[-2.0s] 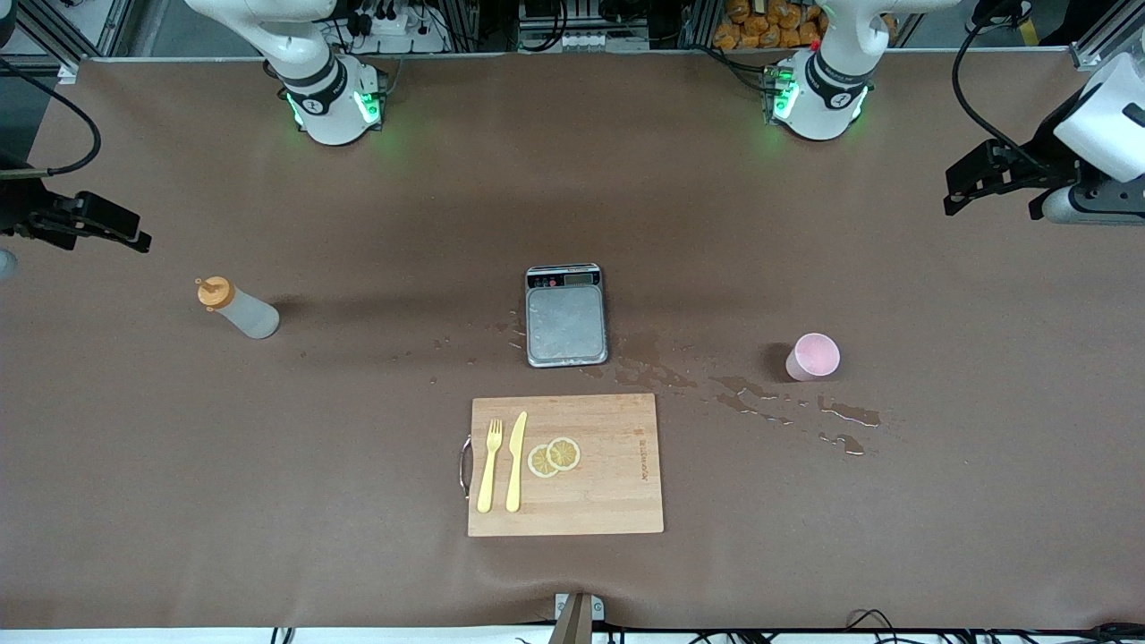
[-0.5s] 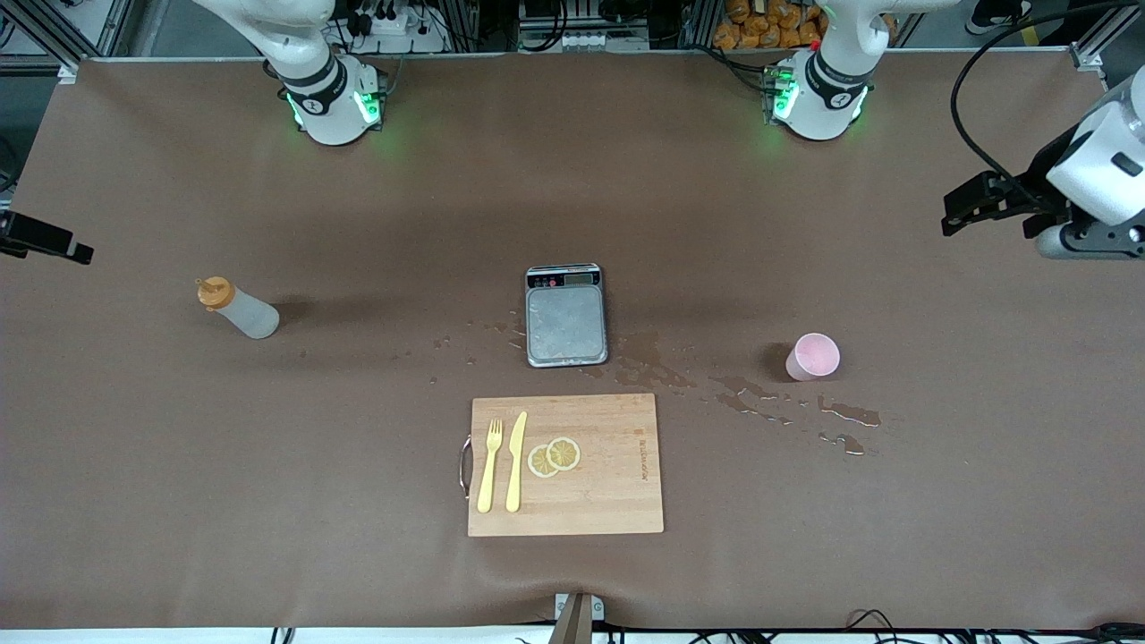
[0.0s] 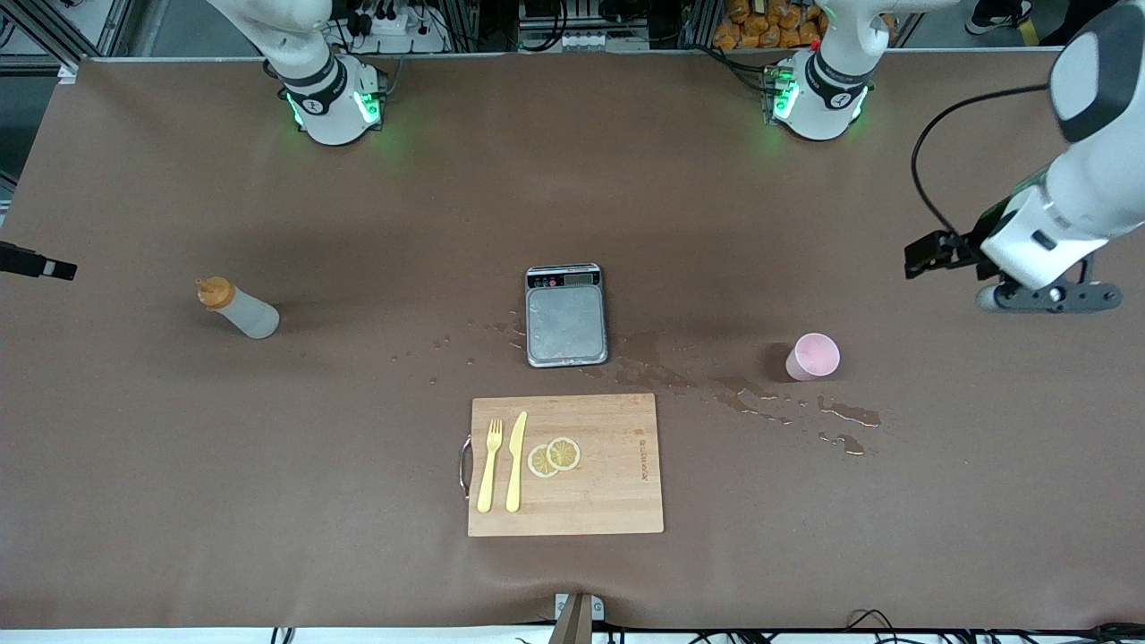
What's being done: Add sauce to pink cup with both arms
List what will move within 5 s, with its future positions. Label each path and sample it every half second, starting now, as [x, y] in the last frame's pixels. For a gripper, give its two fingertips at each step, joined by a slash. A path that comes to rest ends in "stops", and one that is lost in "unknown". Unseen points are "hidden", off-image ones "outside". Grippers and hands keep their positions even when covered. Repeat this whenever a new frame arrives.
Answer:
pink cup: [812, 356] [812, 356] [812, 356] [812, 356] [812, 356] [812, 356] [807, 360] [731, 331] [645, 297] [581, 288] [563, 309]
robot's left gripper: [911, 273]/[977, 273] [866, 319]/[923, 319] [836, 337]/[887, 337] [820, 351]/[868, 351] [814, 351]/[857, 351] [826, 354]/[834, 354] [829, 364]/[831, 364] [749, 336]/[751, 336] [662, 292]/[664, 291] [594, 289]/[596, 288] [581, 308]/[583, 308]
robot's right gripper: [35, 260]/[73, 273] [46, 258]/[70, 289] [86, 263]/[89, 304] [142, 275]/[141, 320] [172, 270]/[175, 315] [203, 278]/[209, 322] [215, 283]/[218, 326] [228, 285]/[231, 327] [242, 288]/[248, 327] [247, 294]/[251, 317] [245, 296]/[248, 314]

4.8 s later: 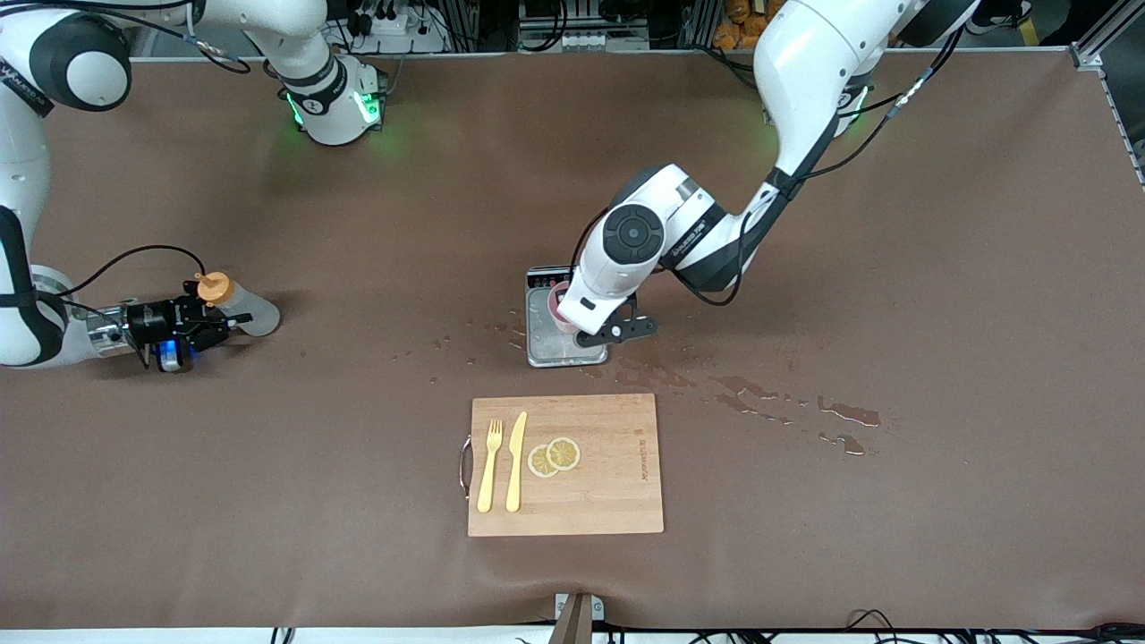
squeeze bottle with orange cap: [240, 304] [236, 308] [236, 315] [243, 315] [256, 314] [293, 315] [344, 318] [396, 316] [434, 305] [438, 298] [443, 294]
robot's left gripper: [586, 305]/[587, 305] [573, 312]/[575, 312] [564, 320]/[575, 318] [538, 322]/[583, 316] [566, 329]/[620, 319] [717, 391]/[773, 374] [836, 368]/[899, 358] [899, 307]/[969, 304] [933, 249]/[1009, 248] [941, 203]/[1018, 205] [942, 203]/[1018, 203]
robot's right gripper: [247, 296]/[250, 315] [241, 297]/[245, 317] [241, 302]/[249, 325] [242, 304]/[253, 329] [251, 301]/[265, 326] [289, 297]/[301, 324] [339, 298]/[347, 325] [391, 291]/[392, 317] [416, 281]/[414, 308] [416, 274]/[413, 301] [423, 270]/[419, 294]

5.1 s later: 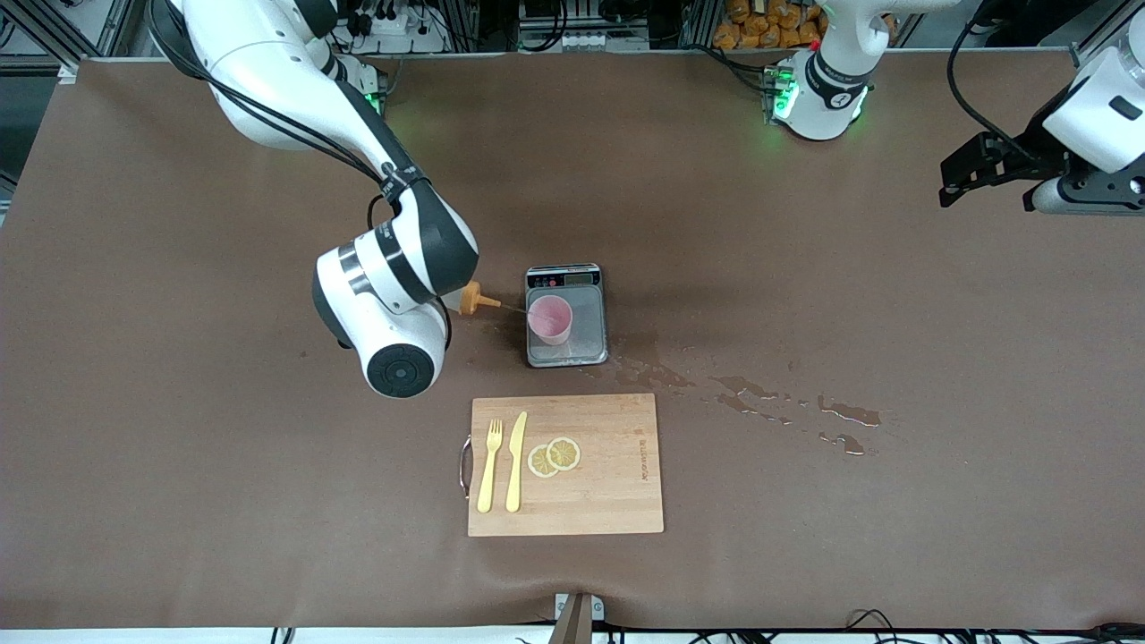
squeeze bottle with orange cap: [444, 293] [442, 295] [415, 297] [358, 298] [271, 299] [209, 294] [209, 295] [223, 299] [230, 302] stops
robot's right gripper: [423, 270]/[419, 294] [421, 272]/[417, 294] [408, 279]/[407, 300] [350, 281]/[357, 308] [270, 280]/[285, 307] [211, 279]/[225, 304] [213, 284]/[224, 305] [230, 288]/[240, 309] [233, 290]/[242, 311] [231, 288]/[242, 314] [215, 283]/[233, 320]

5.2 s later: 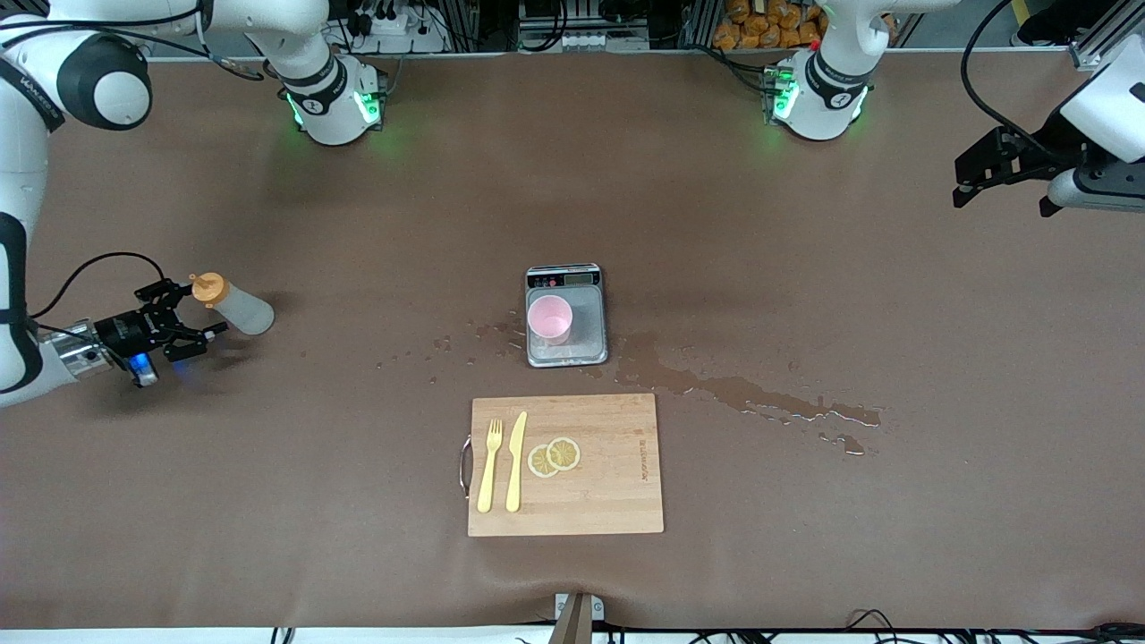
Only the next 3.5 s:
robot's right gripper: [204, 285]/[224, 323] [170, 287]/[195, 328] [150, 293]/[181, 335] [148, 292]/[189, 332] [126, 296]/[168, 328] [156, 246]/[209, 269] [106, 189]/[167, 207] [58, 168]/[125, 188]

